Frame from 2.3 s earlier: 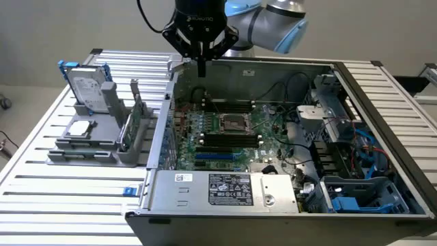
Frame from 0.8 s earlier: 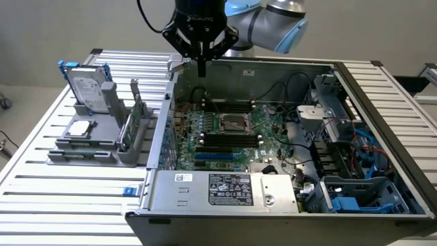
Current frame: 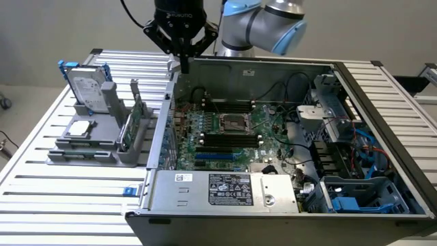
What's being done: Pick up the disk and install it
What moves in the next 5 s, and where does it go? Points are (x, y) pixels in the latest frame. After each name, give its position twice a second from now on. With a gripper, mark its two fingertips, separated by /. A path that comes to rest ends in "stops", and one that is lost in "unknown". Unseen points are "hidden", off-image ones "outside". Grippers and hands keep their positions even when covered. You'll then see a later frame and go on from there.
gripper: (186, 73)/(186, 73) (175, 71)/(175, 71) (165, 67)/(165, 67) (155, 64)/(155, 64) (146, 61)/(146, 61) (137, 58)/(136, 58) (127, 56)/(127, 56) (118, 56)/(118, 56) (109, 55)/(109, 55) (101, 55)/(100, 55) (92, 55)/(92, 55)

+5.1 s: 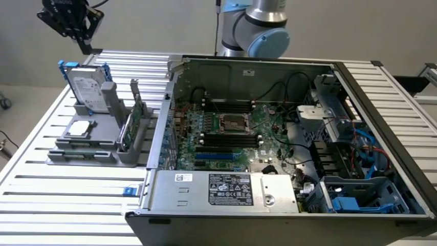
gripper: (91, 55)/(90, 55) (82, 54)/(82, 54) (74, 53)/(74, 53) stops

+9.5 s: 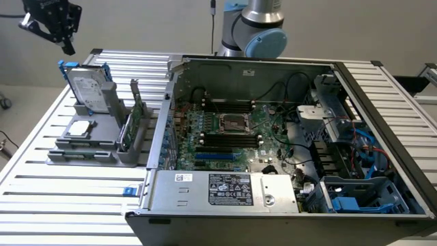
gripper: (71, 55)/(71, 55) (71, 55)/(71, 55) (71, 55)/(71, 55) (71, 55)/(71, 55) (71, 54)/(71, 54) (72, 53)/(69, 56) (75, 52)/(67, 60) (76, 54)/(68, 63) (76, 57)/(69, 66) (76, 60)/(70, 69) (77, 63)/(71, 72)

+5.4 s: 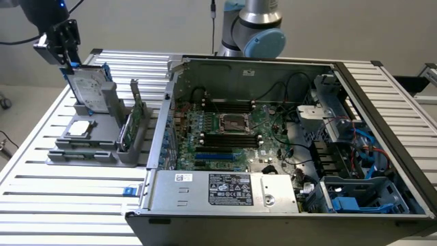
gripper: (78, 66)/(72, 75) (79, 69)/(73, 78) (81, 71)/(74, 80) (81, 73)/(75, 82) (81, 73)/(75, 82) stops

